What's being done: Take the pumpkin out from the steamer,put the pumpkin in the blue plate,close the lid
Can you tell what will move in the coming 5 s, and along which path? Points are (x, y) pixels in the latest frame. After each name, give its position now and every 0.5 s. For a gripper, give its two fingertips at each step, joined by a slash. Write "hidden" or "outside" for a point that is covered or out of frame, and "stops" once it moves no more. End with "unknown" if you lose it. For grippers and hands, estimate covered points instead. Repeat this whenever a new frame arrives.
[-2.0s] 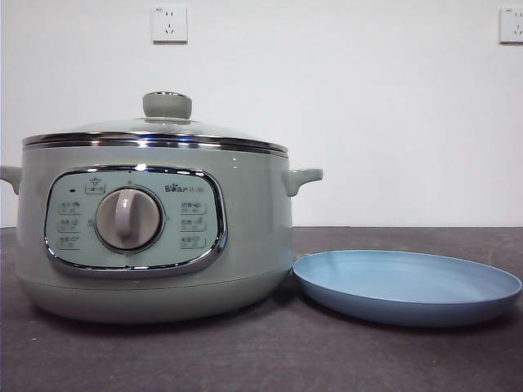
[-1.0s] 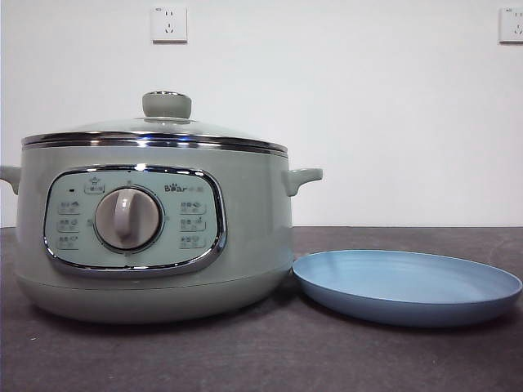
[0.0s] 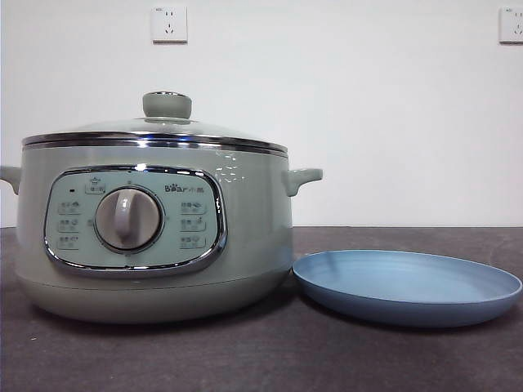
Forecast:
glass lid with knob: (157, 131) (157, 131) (157, 131) (157, 131) (157, 131) (157, 131) (152, 122) (126, 79) (69, 2) hidden hidden
left gripper: outside outside (21, 3)/(61, 0) (82, 21)/(128, 0) (145, 88)/(195, 74) (152, 111)/(198, 106) (147, 105)/(189, 104) (120, 55)/(163, 53) outside outside outside
right gripper: outside outside outside (490, 0)/(519, 26) (490, 0)/(519, 26) (490, 0)/(519, 26) (489, 0)/(518, 27) (484, 0)/(514, 29) (395, 4)/(432, 53) (264, 36)/(312, 79) (149, 122)/(221, 142)

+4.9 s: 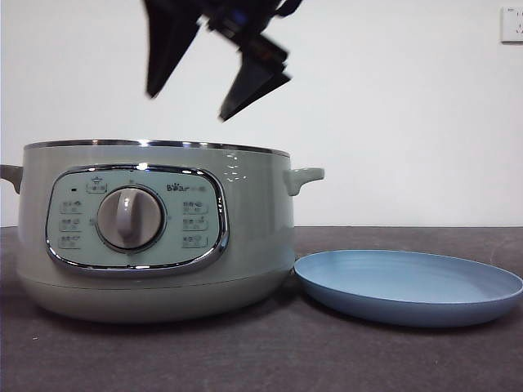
glass lid with knob: hidden hidden hidden (86, 1) hidden hidden (78, 5) (123, 61) (156, 120) (157, 130) (157, 131)
orange pumpkin: hidden hidden (207, 112) (407, 77) (409, 183) (411, 245) (413, 262) stops
left gripper: outside outside outside outside outside outside outside (130, 53)/(176, 51) (151, 103)/(193, 102) (152, 115)/(195, 114) (145, 110)/(195, 100)
right gripper: (151, 96)/(222, 119) (141, 217)/(217, 225) (166, 125)/(238, 118) (360, 88)/(444, 71) (362, 196)/(443, 179) (364, 259)/(443, 242) (364, 216)/(442, 212) (384, 67)/(462, 85) (419, 12)/(500, 32) (426, 10)/(508, 28) (427, 10)/(508, 29)

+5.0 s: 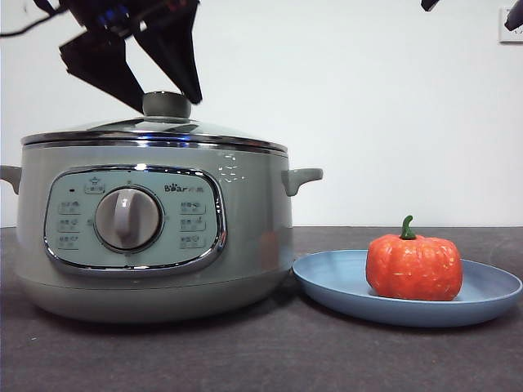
left gripper: (148, 113)/(198, 102) (69, 45)/(117, 40) (12, 21)/(45, 16) (0, 53)/(12, 42) outside outside outside outside outside outside outside
right gripper: (427, 10)/(508, 29) (441, 4)/(494, 35) (460, 0)/(487, 44) (480, 0)/(491, 54) (482, 0)/(491, 56) (483, 0)/(492, 57) (483, 0)/(492, 57) (483, 0)/(492, 57) (483, 0)/(492, 57) (485, 0)/(494, 55) outside

